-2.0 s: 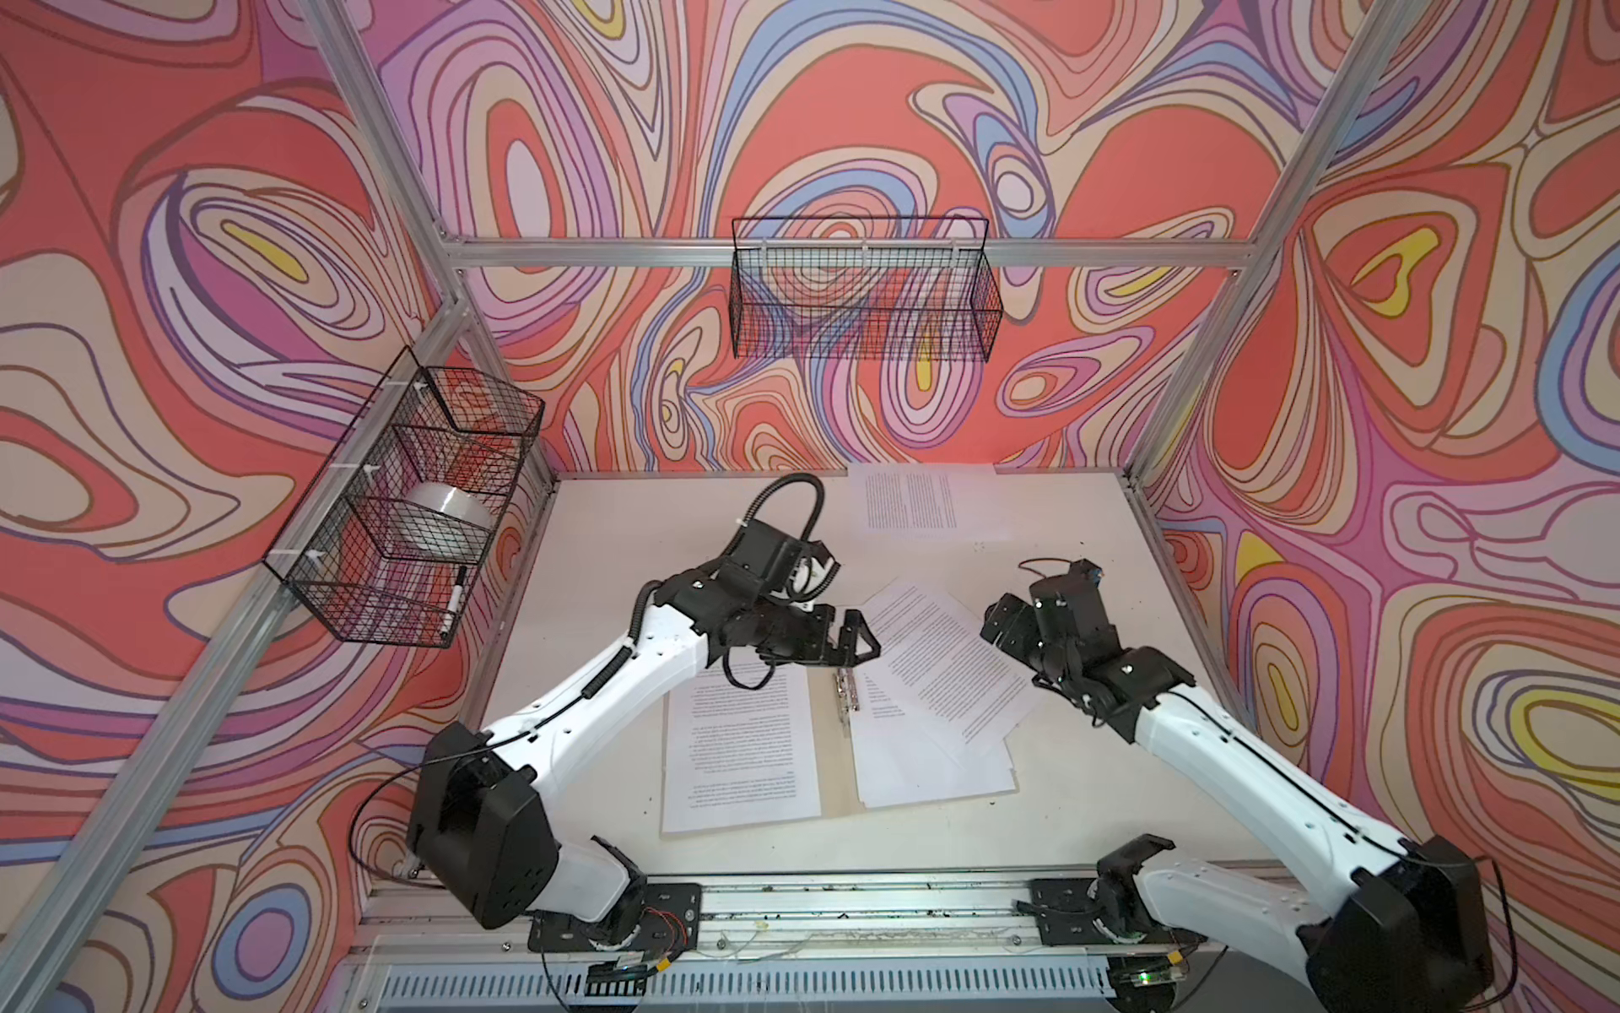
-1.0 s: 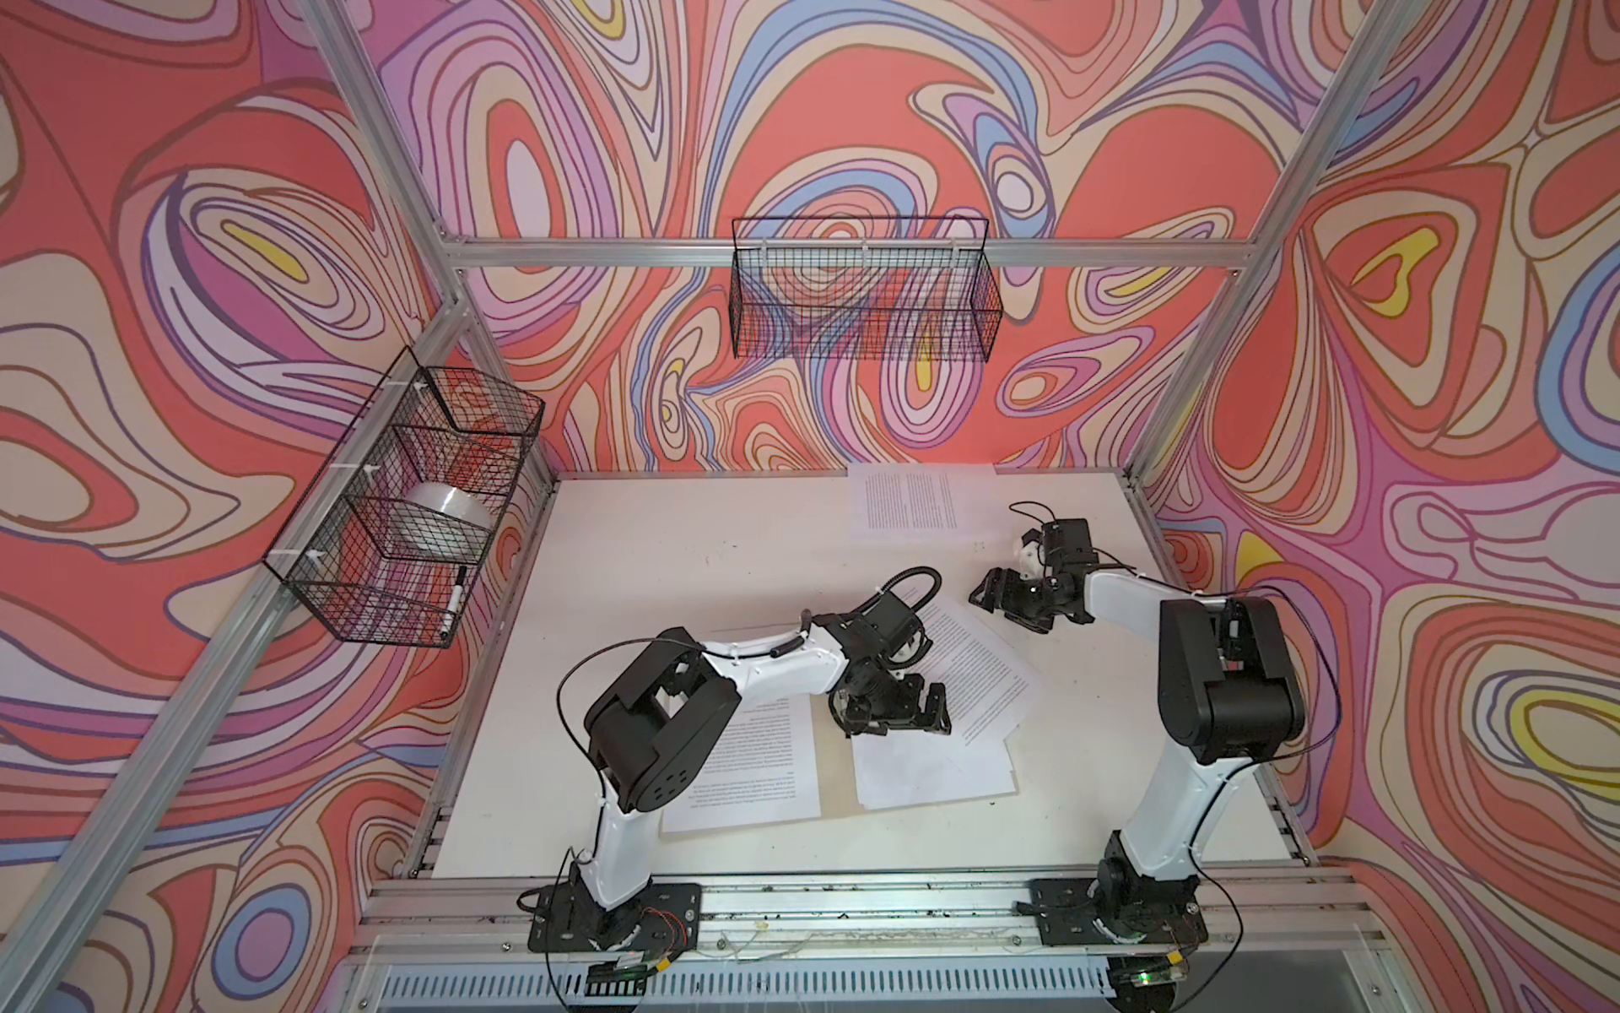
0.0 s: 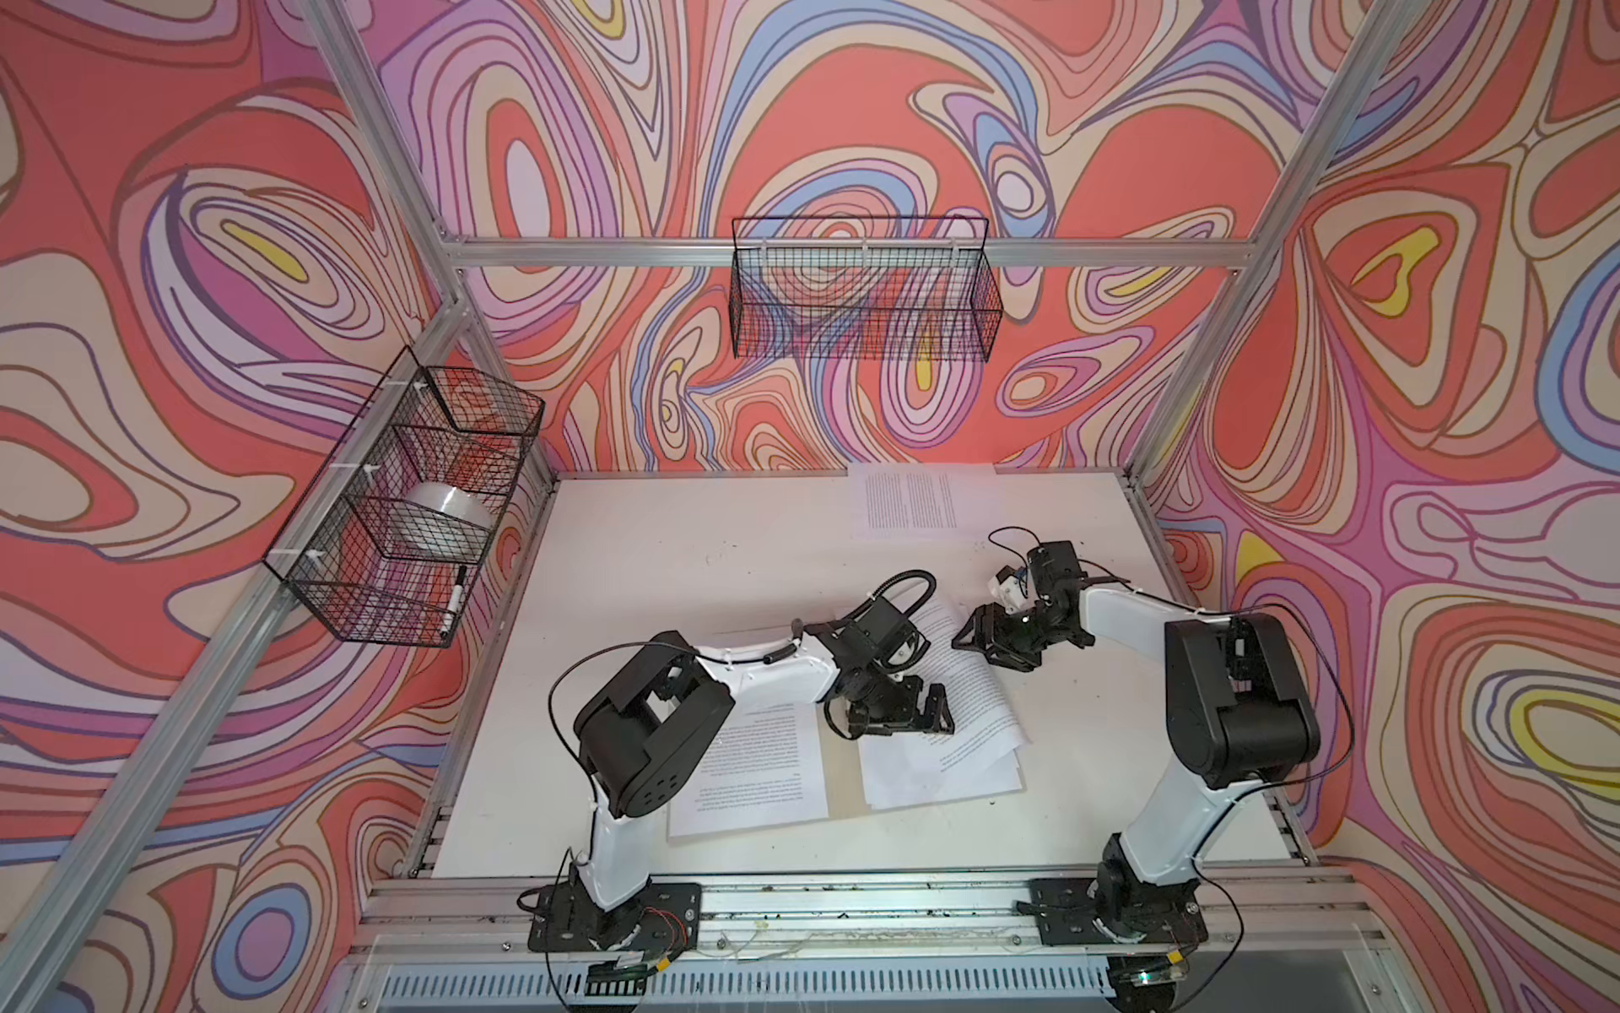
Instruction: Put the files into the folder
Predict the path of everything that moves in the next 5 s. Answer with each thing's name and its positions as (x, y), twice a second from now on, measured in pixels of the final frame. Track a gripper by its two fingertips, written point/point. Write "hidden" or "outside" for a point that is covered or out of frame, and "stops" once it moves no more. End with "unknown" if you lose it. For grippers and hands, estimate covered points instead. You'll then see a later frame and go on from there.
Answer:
printed paper sheet: (939, 666) (939, 671) (943, 672) (950, 678) (946, 679) (938, 687) (929, 694) stops
robot's left gripper: (894, 732)/(951, 732) (894, 732)/(951, 732) (894, 733)/(951, 732) (897, 733)/(954, 733) (901, 733)/(957, 734) (883, 662)/(941, 665) (791, 676)/(848, 664) (795, 676)/(851, 664) (809, 672)/(863, 658) (834, 624)/(885, 610) (842, 628)/(892, 611)
robot's right gripper: (953, 645)/(980, 659) (956, 639)/(983, 656) (958, 636)/(990, 659) (972, 653)/(998, 672) (991, 668)/(991, 668) (989, 677)/(989, 677) (984, 692)/(984, 692) (979, 702)/(979, 702) (973, 688)/(994, 700) (963, 659)/(1003, 680) (953, 645)/(988, 670)

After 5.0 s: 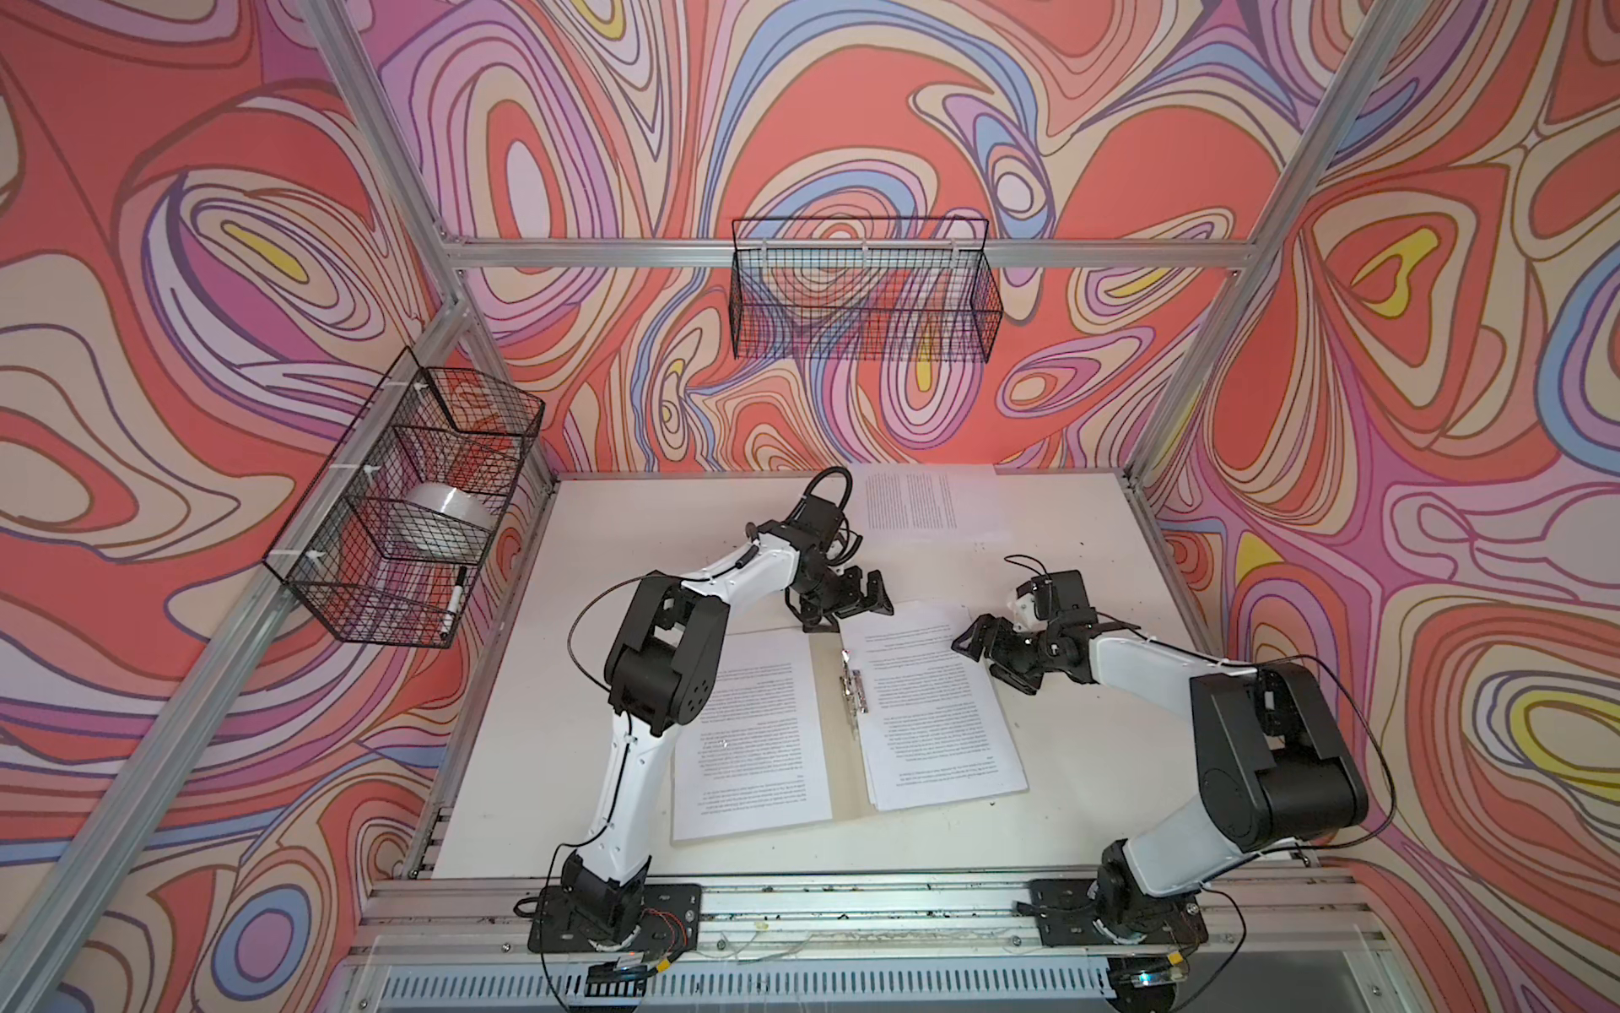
printed paper sheet: (926, 501) (926, 501) (926, 501) (926, 501) (926, 501) (926, 501) (927, 501) (931, 499) (966, 547) (1000, 595) (1007, 595)
robot's left gripper: (842, 628)/(892, 611) (837, 629)/(888, 612) (790, 650)/(841, 629) (788, 667)/(839, 647) (780, 662)/(832, 642) (763, 668)/(816, 647) (773, 611)/(825, 590) (768, 628)/(821, 606) (770, 627)/(822, 606) (814, 635)/(870, 625) (877, 653)/(935, 645)
robot's right gripper: (953, 645)/(988, 670) (952, 641)/(984, 669) (951, 644)/(984, 669) (944, 652)/(982, 673) (934, 655)/(972, 676) (931, 655)/(976, 677) (944, 529)/(986, 547) (949, 499)/(987, 519) (966, 537)/(1002, 562) (998, 624)/(1034, 663) (1023, 571)/(1068, 600)

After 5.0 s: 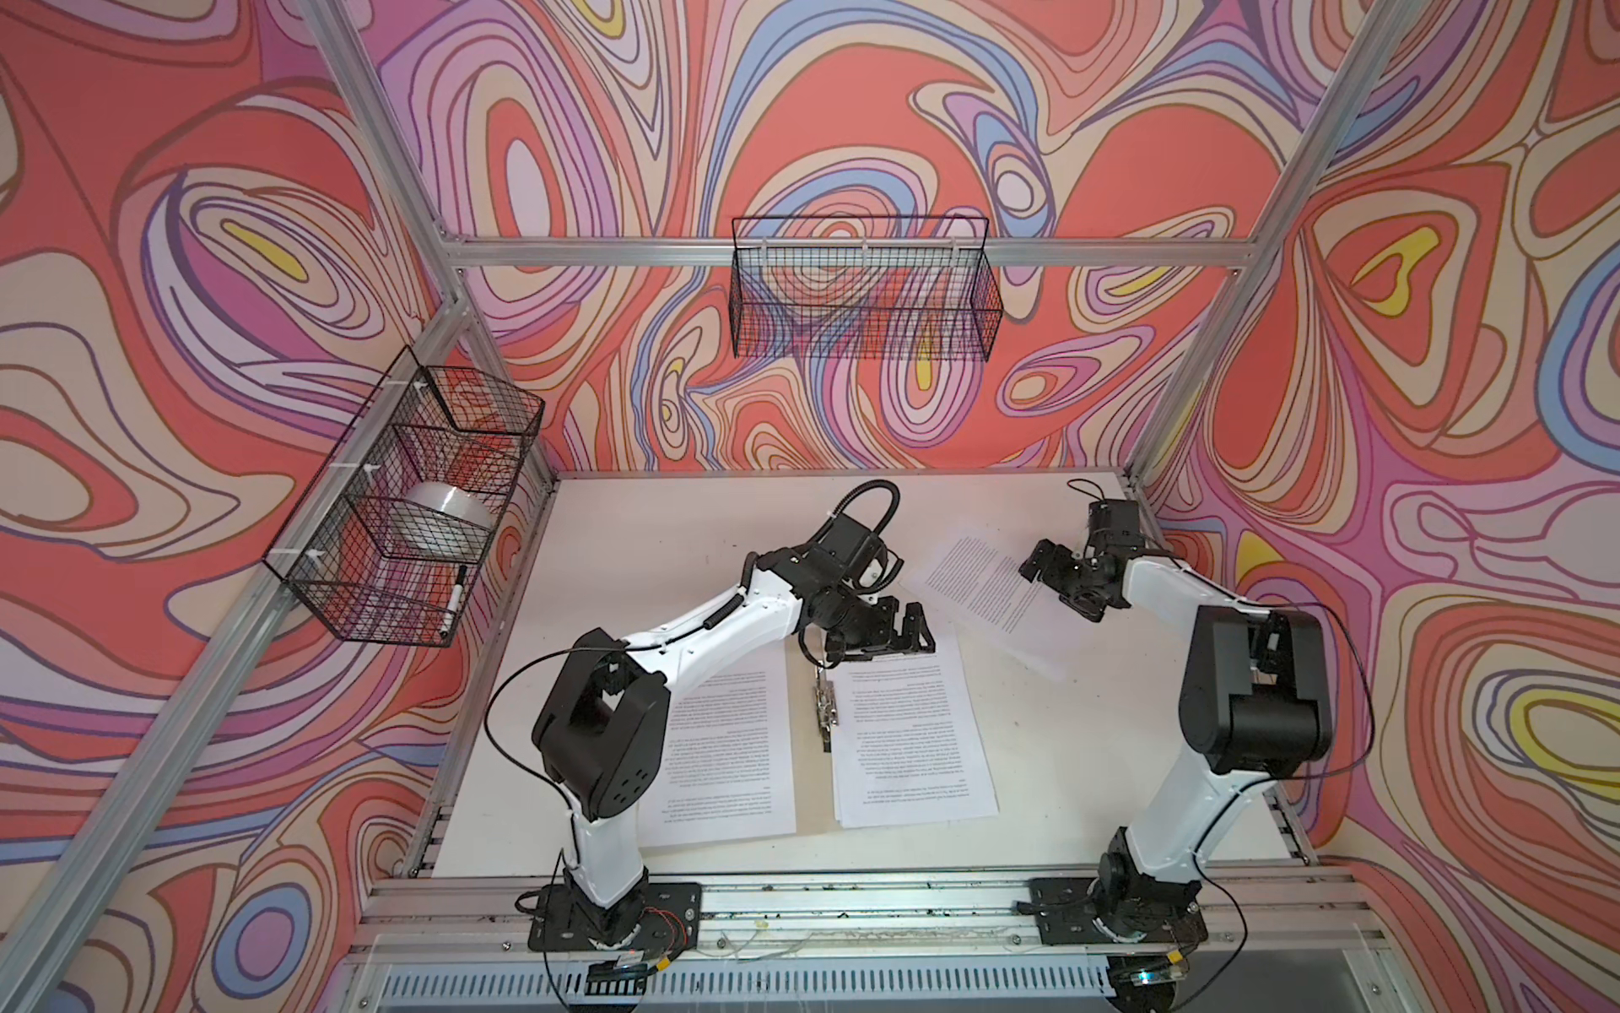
printed paper sheet: (1007, 595) (1007, 595) (988, 599) (971, 593) (969, 593) (960, 593) (966, 594) (953, 584) (952, 580) (938, 566) (929, 555)
robot's left gripper: (875, 655)/(932, 648) (906, 620)/(960, 607) (902, 580)/(949, 561) (888, 587)/(932, 565) (890, 590)/(934, 569) (890, 590)/(933, 569) (889, 589)/(933, 568) (872, 581)/(913, 557) stops
robot's right gripper: (1022, 569)/(1067, 599) (1013, 575)/(1052, 605) (974, 580)/(1012, 611) (1000, 556)/(1043, 579) (980, 560)/(1020, 580) (948, 554)/(979, 577) (944, 543)/(968, 569) (1002, 561)/(1045, 588) (991, 564)/(1032, 586) (953, 542)/(980, 568) (947, 526)/(969, 550)

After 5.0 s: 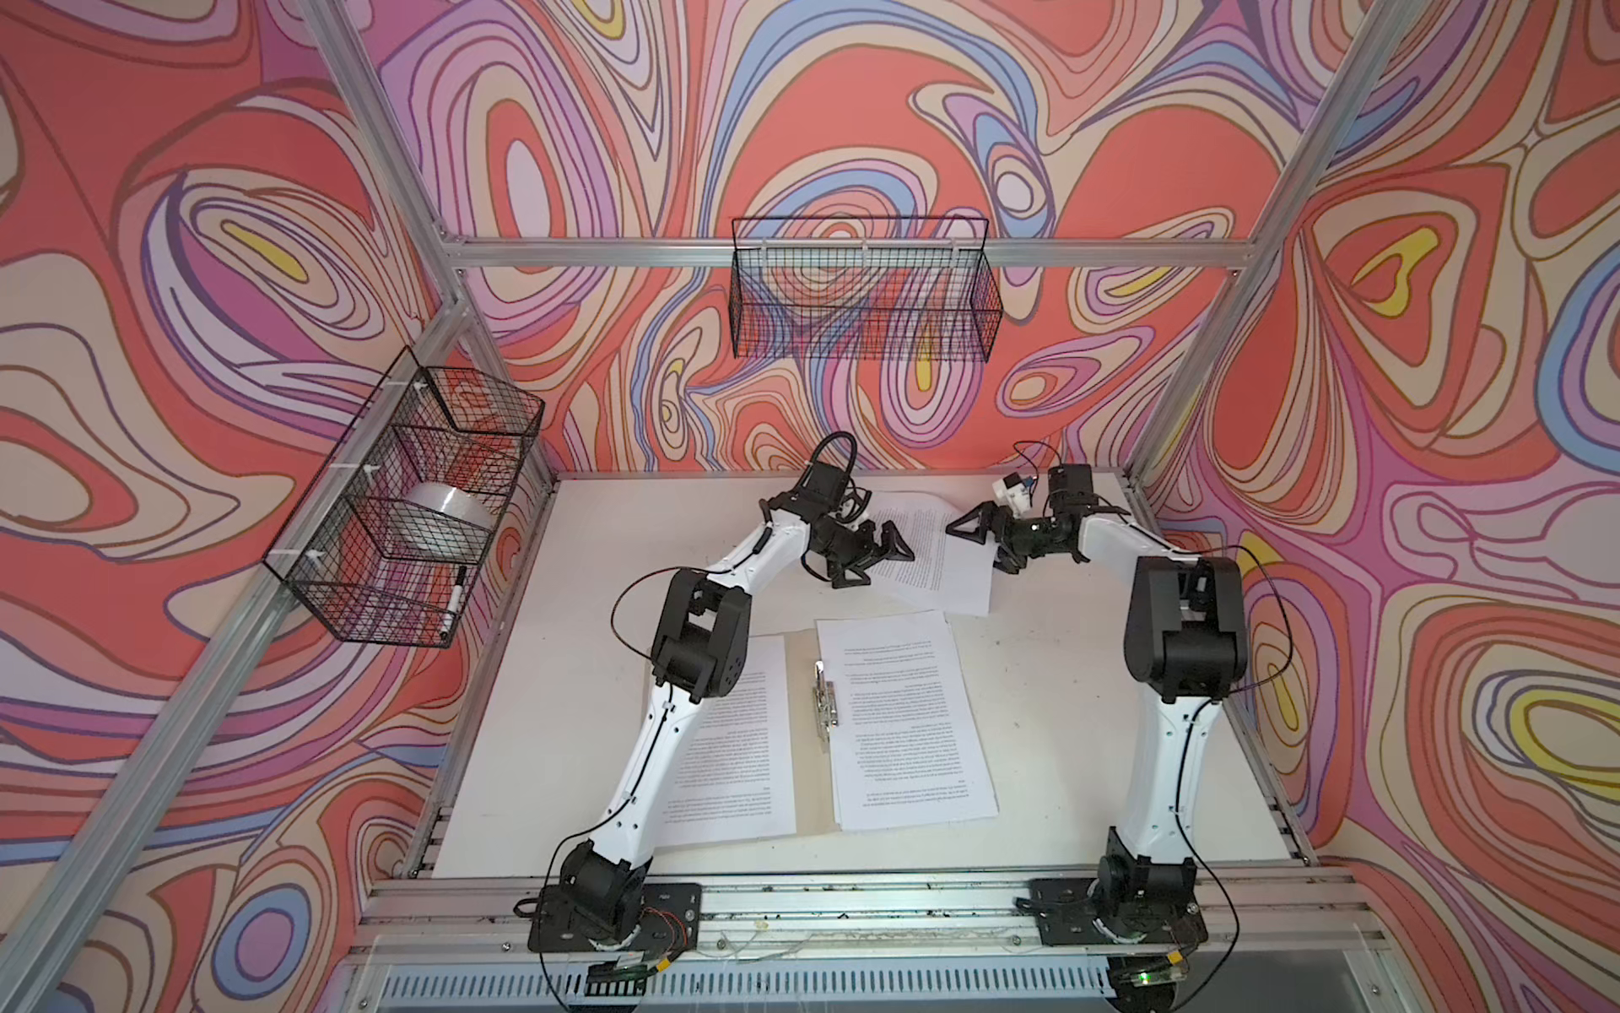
printed paper sheet: (929, 555) (939, 557) (945, 553) (997, 500) (954, 590) (932, 644) (921, 683) (916, 698) stops
robot's left gripper: (873, 581)/(914, 559) (873, 582)/(913, 559) (874, 580)/(912, 556) (856, 515)/(894, 488) (800, 585)/(844, 557) (785, 600)/(831, 578) (777, 613)/(826, 594) (775, 614)/(825, 596) (773, 622)/(825, 607) (767, 697)/(822, 683) (791, 750)/(845, 743)
robot's right gripper: (948, 529)/(969, 552) (960, 535)/(979, 556) (979, 547)/(979, 547) (1016, 485)/(1016, 485) (977, 592)/(977, 592) (995, 679)/(995, 679) (958, 733)/(965, 741) (931, 709)/(977, 750) (969, 704)/(1029, 738) (957, 657)/(1010, 676) (936, 650)/(982, 664)

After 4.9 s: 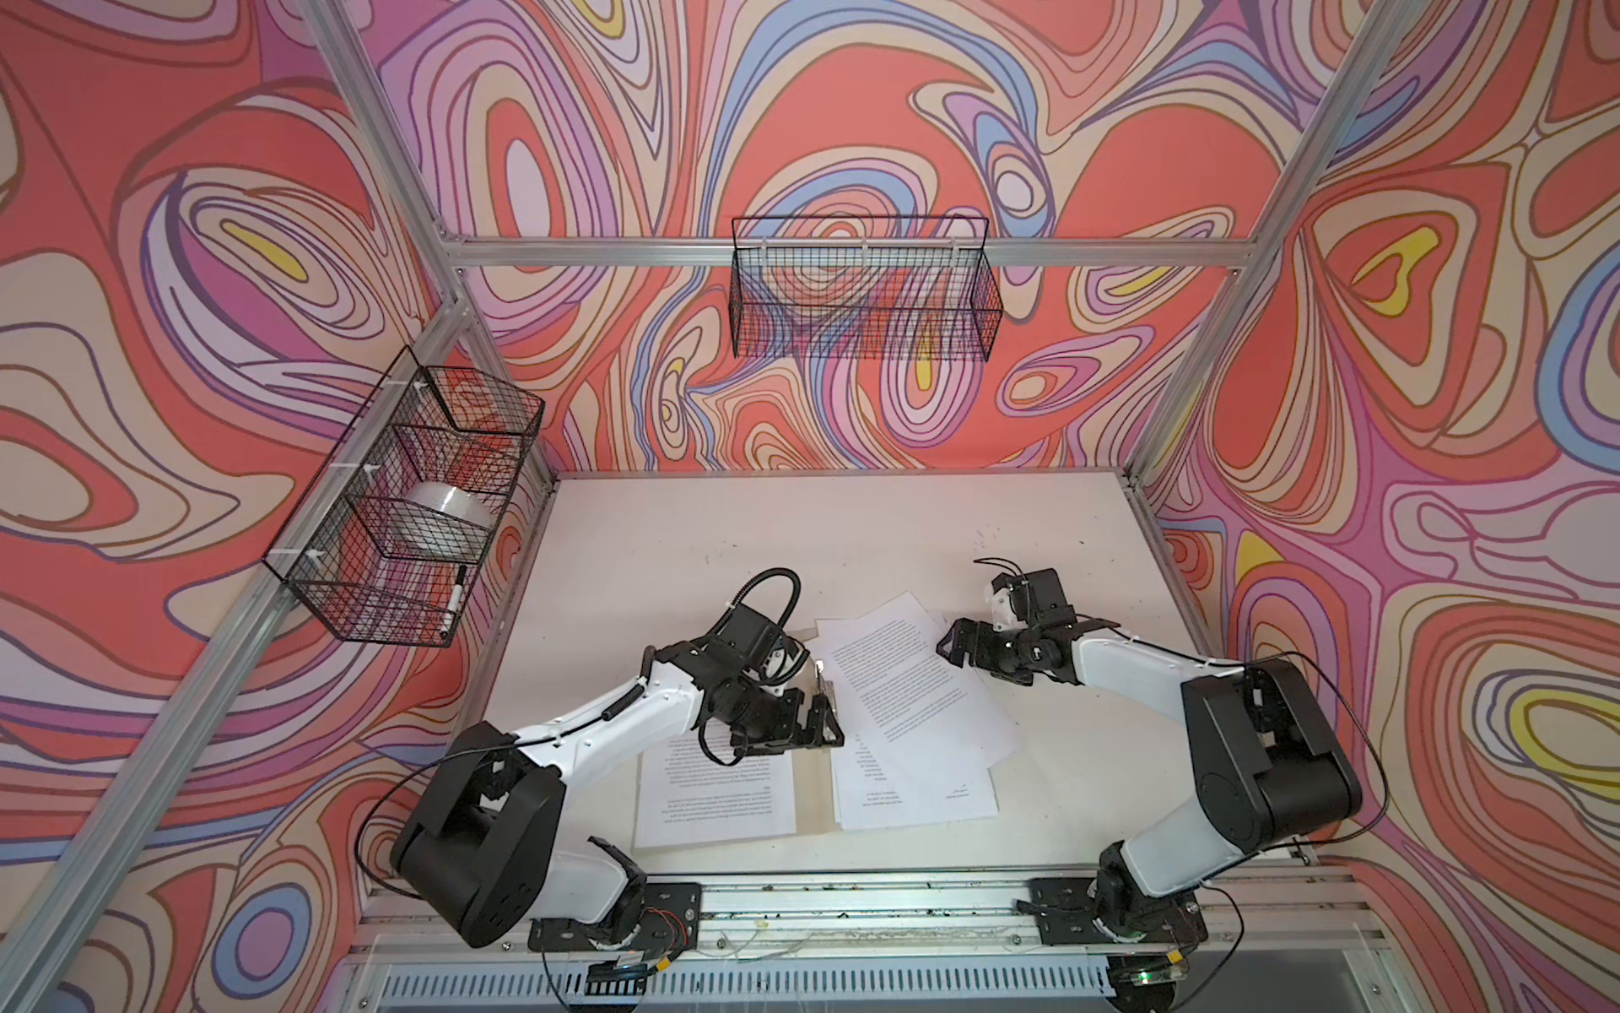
open tan folder with metal clip: (813, 727) (813, 727) (813, 727) (813, 727) (813, 727) (821, 723) (835, 717) (883, 676) (894, 666) stops
printed paper sheet: (916, 696) (916, 696) (913, 711) (904, 717) (903, 717) (916, 711) (931, 702) (977, 661) stops
robot's left gripper: (785, 749)/(840, 742) (800, 755)/(853, 747) (804, 755)/(856, 746) (810, 754)/(861, 744) (810, 754)/(862, 743) (812, 742)/(864, 732) (840, 725)/(893, 718) (892, 678)/(944, 670) (896, 657)/(950, 649) (800, 650)/(846, 625) (774, 678)/(819, 649)
robot's right gripper: (938, 649)/(985, 664) (930, 660)/(975, 674) (930, 681)/(974, 698) (923, 700)/(967, 720) (921, 707)/(970, 727) (931, 684)/(983, 701) (943, 661)/(990, 684) (990, 614)/(1030, 646) (1008, 595)/(1051, 626) (875, 572)/(911, 583) (855, 604)/(886, 616)

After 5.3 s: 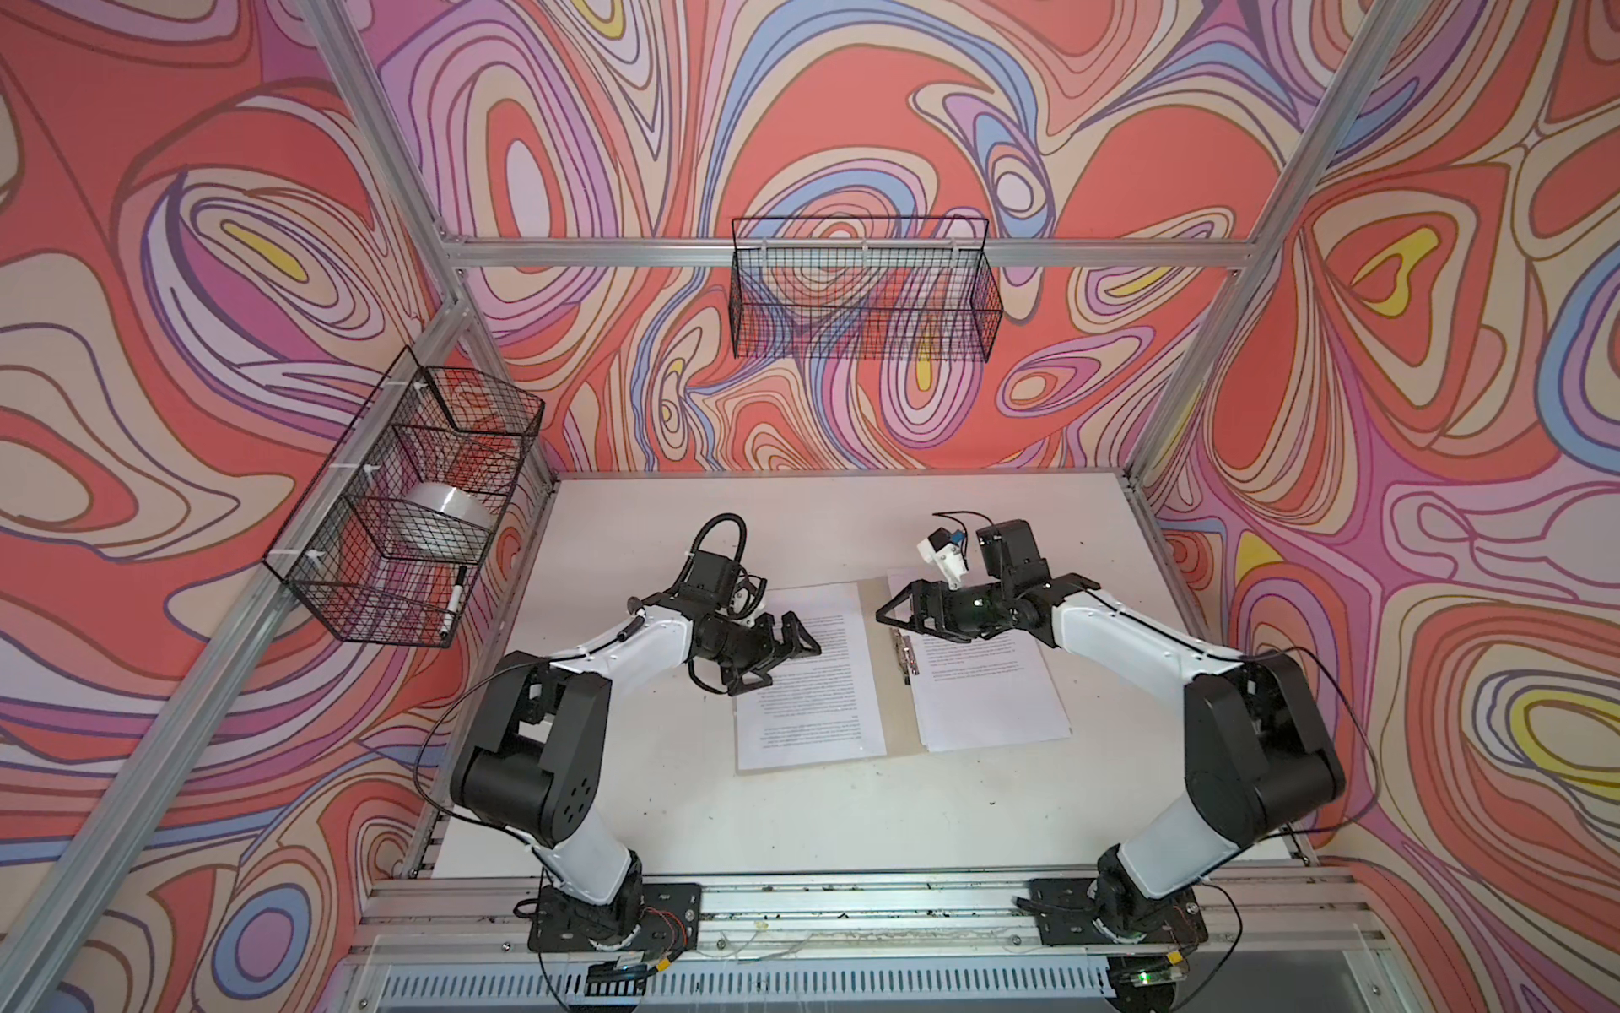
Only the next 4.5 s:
robot's left gripper: (773, 680)/(818, 651) (771, 672)/(819, 646) (802, 670)/(852, 649) stops
robot's right gripper: (878, 616)/(911, 625) (928, 631)/(966, 663) (919, 640)/(927, 656) (908, 638)/(913, 650) (904, 642)/(906, 647) (904, 639)/(908, 648) (910, 640)/(914, 648) (912, 645)/(912, 647) (921, 662)/(921, 662) (925, 680)/(925, 681)

